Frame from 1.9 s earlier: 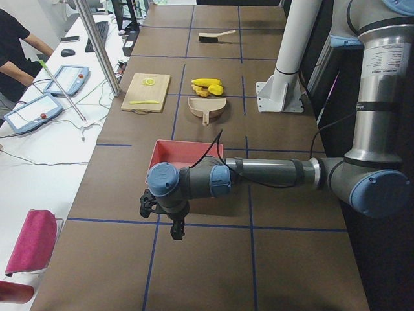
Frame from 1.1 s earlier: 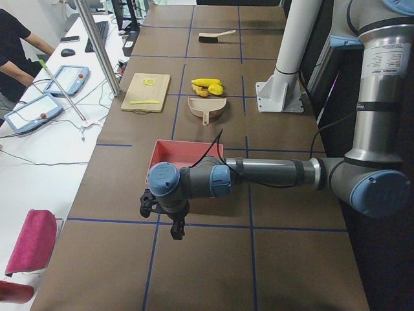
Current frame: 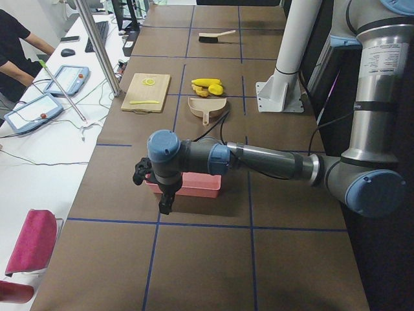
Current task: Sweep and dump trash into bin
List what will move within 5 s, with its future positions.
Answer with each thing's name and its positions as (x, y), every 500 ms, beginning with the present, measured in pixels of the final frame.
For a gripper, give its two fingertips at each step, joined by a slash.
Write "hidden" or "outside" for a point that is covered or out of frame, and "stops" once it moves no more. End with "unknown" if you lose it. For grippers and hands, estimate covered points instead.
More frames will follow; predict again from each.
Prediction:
robot's left gripper: (170, 212)/(178, 190) (165, 164)/(179, 149) (168, 127)/(184, 117) (179, 101)/(194, 92) (185, 97)/(201, 89) (189, 96)/(206, 90) (189, 97)/(205, 91) (189, 97)/(205, 92) (188, 98)/(205, 92) (187, 98)/(204, 93) (190, 100)/(206, 95)
robot's right gripper: (203, 2)/outside (201, 1)/outside (200, 1)/outside (203, 7)/(205, 4) (209, 16)/(211, 12) (216, 25)/(218, 20) (220, 33)/(222, 28) (223, 37)/(225, 32) (224, 37)/(226, 32) (225, 38)/(226, 35) (225, 38)/(226, 36)

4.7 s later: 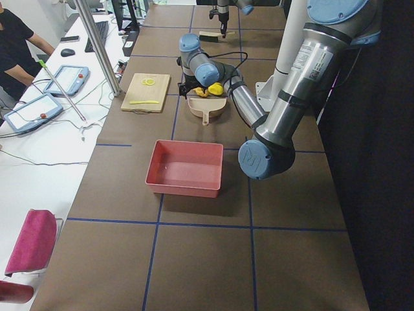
beige hand brush with black bristles: (213, 36) (212, 34) (211, 33) (211, 31) (211, 29) (211, 27) (210, 31) (209, 34) (208, 37) (209, 40) (209, 42)
robot's left gripper: (187, 98)/(203, 93) (191, 102)/(208, 98) (198, 105)/(214, 103) (200, 109)/(216, 108) (197, 114)/(213, 114) (195, 118)/(211, 117) (198, 118)/(214, 117) (199, 120)/(213, 119) (198, 122)/(203, 122) (199, 118)/(205, 119) (200, 116)/(206, 116)
robot's right gripper: (225, 38)/(226, 36) (225, 38)/(225, 36) (223, 36)/(224, 34) (223, 35)/(224, 33) (224, 30)/(225, 29) (225, 30)/(225, 28) (222, 35)/(223, 33) (221, 37)/(222, 35) (222, 38)/(223, 36) (222, 39)/(222, 37) (223, 42)/(224, 40)

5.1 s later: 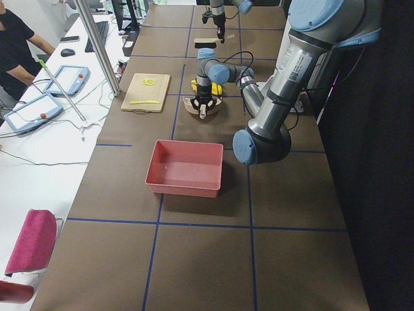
beige hand brush with black bristles: (210, 42) (211, 52) (212, 61) (213, 69) (211, 72) (209, 79) (207, 86) (206, 88) (205, 86) (202, 79) (198, 69)
yellow toy corn cob: (206, 82) (206, 82) (206, 82) (206, 82) (206, 83) (204, 86) (204, 92) (204, 95) (204, 95) (203, 93) (199, 92)
tan toy ginger root: (200, 91) (200, 91) (200, 91) (200, 91) (199, 91) (195, 93) (195, 96) (195, 98) (195, 98) (194, 97) (192, 96)
yellow toy potato: (215, 89) (215, 89) (215, 89) (215, 89) (215, 90) (216, 93) (213, 99) (211, 102) (211, 102) (211, 100) hidden
robot's right gripper: (224, 43)/(225, 41) (228, 54)/(229, 52) (228, 61)/(228, 59) (228, 71)/(229, 68) (227, 79)/(227, 76) (226, 84)/(226, 81) (224, 92)/(225, 89) (225, 94)/(225, 91) (223, 90)/(224, 88) (220, 82)/(221, 80) (216, 71)/(216, 69)

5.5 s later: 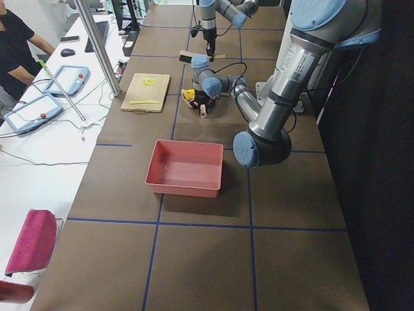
beige hand brush with black bristles: (196, 58) (199, 49) (201, 39) (202, 33) (203, 30) (205, 25) (207, 24) (209, 27) (211, 29) stops
beige dustpan: (199, 101) (195, 95) (190, 89) (188, 86) (183, 96) (173, 118) (169, 138) (170, 156) (172, 171) (174, 177) (176, 182)
yellow toy corn cob: (197, 92) (192, 86) (187, 79) (185, 77) (180, 86) (170, 107) (165, 127) (165, 145) (169, 158) (181, 156) (193, 155)
tan toy ginger root: (190, 96) (186, 90) (182, 85) (180, 83) (175, 94) (165, 118) (159, 139) (158, 158) (157, 171) hidden hidden
yellow toy potato: hidden hidden (192, 84) (192, 84) (189, 93) (184, 115) (182, 135) (184, 153) (185, 166) stops
robot's left gripper: (201, 114)/(207, 113) (198, 108)/(204, 107) (196, 102)/(202, 101) (198, 102)/(204, 100) (199, 111)/(206, 108) (195, 130)/(202, 126) (192, 157)/(198, 152) (194, 177)/(200, 172) (197, 188)/(204, 184) (195, 188)/(203, 185) (197, 189)/(205, 188)
robot's right gripper: (213, 62)/(214, 60) (214, 53)/(214, 51) (218, 41)/(219, 39) (218, 35)/(218, 33) (219, 26)/(218, 24) (220, 25)/(220, 23) (221, 25)/(221, 23) (222, 28)/(222, 26) (226, 30)/(226, 29) stops

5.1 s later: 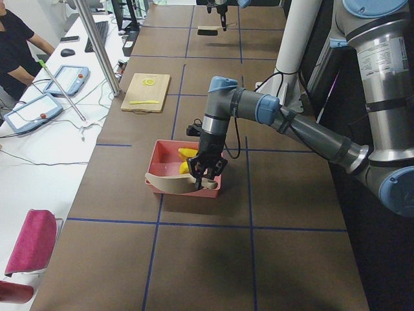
beige hand brush with black bristles: (212, 29) (212, 29) (213, 31) (213, 34) (213, 36) stops
beige dustpan: (177, 183) (177, 185) (176, 180) (175, 174) (173, 167) (169, 146) (167, 124) (169, 99) (176, 94) (184, 94) (191, 97)
robot's left gripper: (198, 189)/(206, 188) (197, 190)/(206, 189) (195, 185)/(204, 185) (194, 180)/(203, 180) (193, 173)/(201, 173) (188, 159)/(196, 160) (186, 138)/(193, 138) (185, 116)/(192, 115) (195, 104)/(202, 103) (196, 103)/(202, 102) (187, 113)/(194, 113)
robot's right gripper: (226, 31)/(226, 29) (226, 31)/(226, 29) (228, 32)/(228, 30) (228, 34)/(228, 32) (227, 36)/(227, 34) (227, 36)/(227, 34) (227, 37)/(227, 34) (225, 36)/(226, 30) (218, 26)/(219, 21) (211, 18)/(213, 14) (206, 14)/(208, 10)

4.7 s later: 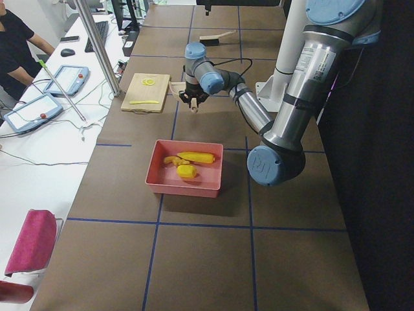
beige dustpan: (187, 93) (194, 99) (200, 104) (201, 106) (201, 107) stops
robot's left gripper: (192, 106)/(198, 106) (190, 115)/(196, 115) (197, 117)/(202, 118) (197, 119)/(203, 119) (196, 121)/(202, 122) (196, 119)/(204, 120) (194, 109)/(211, 110) (185, 109)/(203, 109) (187, 129)/(205, 125) (174, 154)/(188, 145) (169, 186)/(179, 170)
robot's right gripper: (209, 16)/(211, 12) (205, 14)/(208, 10) (205, 13)/(207, 10) (204, 12)/(207, 8) (204, 11)/(206, 8) (204, 11)/(206, 8) (204, 10)/(206, 7) (203, 9)/(205, 5) (203, 5)/(205, 1) outside (210, 1)/outside

